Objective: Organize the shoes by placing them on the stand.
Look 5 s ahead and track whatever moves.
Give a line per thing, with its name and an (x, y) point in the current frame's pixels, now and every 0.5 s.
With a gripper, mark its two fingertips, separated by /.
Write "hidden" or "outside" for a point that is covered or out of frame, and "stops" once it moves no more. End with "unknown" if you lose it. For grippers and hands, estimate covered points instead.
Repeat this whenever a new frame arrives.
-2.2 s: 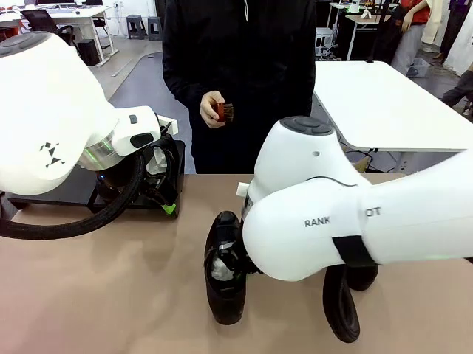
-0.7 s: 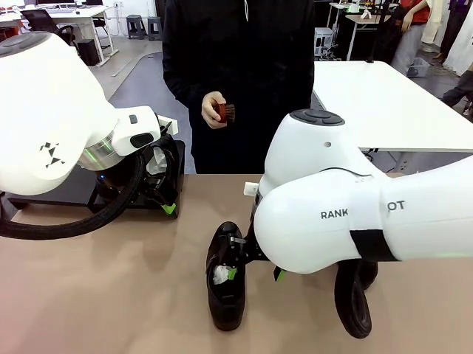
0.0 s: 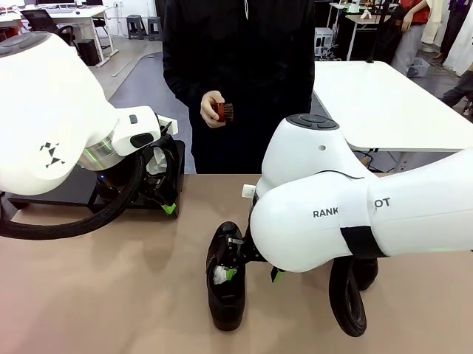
black leather shoe: (225, 276) (225, 276) (225, 276) (225, 276) (225, 276) (225, 276) (225, 276) (225, 276) (225, 275) (224, 274) (169, 218)
robot's left gripper: (171, 208)/(138, 197) (171, 208)/(138, 197) (213, 233)/(173, 223) (224, 242)/(182, 233) (268, 273)/(222, 267) (273, 278)/(230, 273) (278, 279)/(236, 276) (267, 285)/(238, 283) (251, 286)/(243, 285) (246, 284)/(244, 284) (191, 237)/(189, 236)
robot's right gripper: (272, 278)/(231, 274) (350, 237)/(305, 235) (403, 229)/(358, 218) (401, 230)/(354, 221) stops

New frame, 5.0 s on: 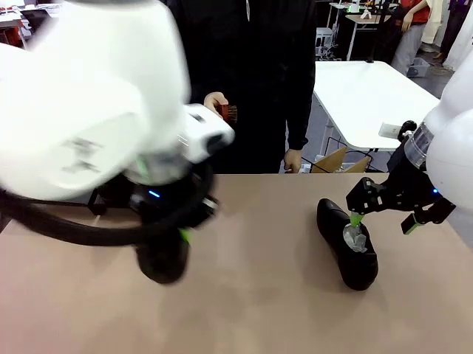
black leather shoe: (169, 218) (105, 176) (71, 149) (54, 136) (48, 134) (47, 141) (43, 148) (41, 154) (40, 160) stops
robot's left gripper: (191, 237)/(189, 236) (114, 186)/(112, 186) (78, 167)/(76, 167) (37, 137)/(35, 136) (46, 140)/(44, 140) (50, 162)/(48, 162) (46, 159)/(45, 158) (41, 165)/(39, 165) (45, 166)/(41, 166) (54, 165)/(31, 162) (57, 158)/(20, 153)

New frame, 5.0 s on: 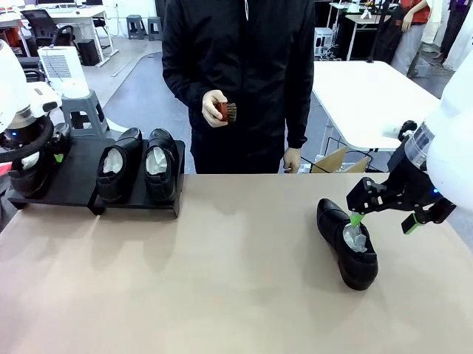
robot's left gripper: (57, 158)/(20, 153) (57, 159)/(21, 154) (57, 157)/(20, 152) (56, 130)/(17, 121) (85, 192)/(56, 178) (79, 195)/(53, 181) stops
robot's right gripper: (401, 230)/(355, 221) (401, 230)/(355, 221) (401, 230)/(355, 221) (401, 230)/(355, 221) (389, 240)/(344, 232) (380, 243)/(336, 235) (357, 229)/(316, 227) (356, 229)/(317, 227) (360, 231)/(320, 228) (354, 245)/(316, 244) (342, 246)/(319, 247)

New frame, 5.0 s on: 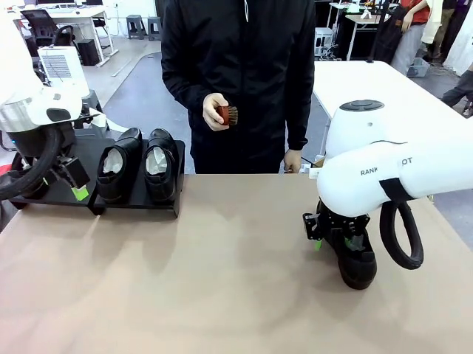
black leather shoe: (347, 243) (346, 244) (346, 244) (327, 249) (304, 255) (282, 262) (262, 271) (251, 275) stops
robot's right gripper: (342, 246)/(319, 247) (338, 246)/(333, 247) (339, 248)/(336, 248) (301, 251)/(298, 251) (301, 253)/(298, 253) (252, 272)/(249, 272) (240, 274)/(238, 274) (243, 276)/(228, 276) (250, 267)/(215, 262) (254, 271)/(210, 266) (255, 270)/(212, 265)

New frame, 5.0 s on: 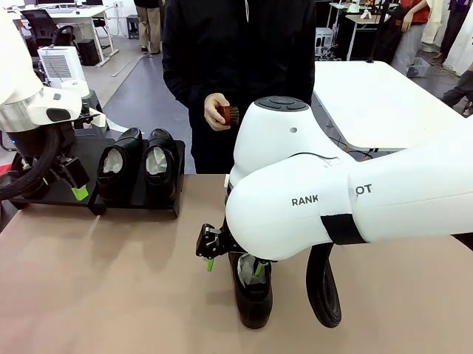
robot's left gripper: (80, 196)/(53, 181) (80, 196)/(53, 181) (80, 196)/(53, 181) (106, 211)/(74, 201) (118, 218)/(83, 210) (198, 258)/(154, 261) (228, 251)/(185, 263) (247, 266)/(202, 269) (251, 274)/(208, 274) (257, 285)/(215, 285) (251, 286)/(225, 285)
robot's right gripper: (255, 270)/(212, 265) (255, 270)/(212, 265) (278, 244)/(232, 236) (371, 223)/(329, 209) (379, 224)/(337, 209) stops

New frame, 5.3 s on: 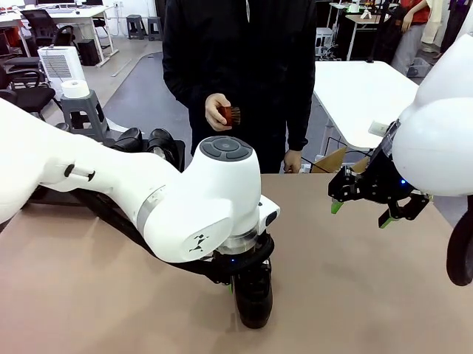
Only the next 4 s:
black leather shoe: (251, 274) (251, 274) (247, 271) (190, 232) (153, 209) (115, 166) (86, 137) (77, 135) (75, 145)
robot's left gripper: (247, 287)/(233, 287) (240, 288)/(239, 288) (234, 283)/(232, 283) (180, 245)/(178, 245) (122, 211)/(120, 211) (110, 194)/(108, 194) (51, 147)/(49, 146) (50, 148)/(48, 148) (55, 159)/(54, 159)

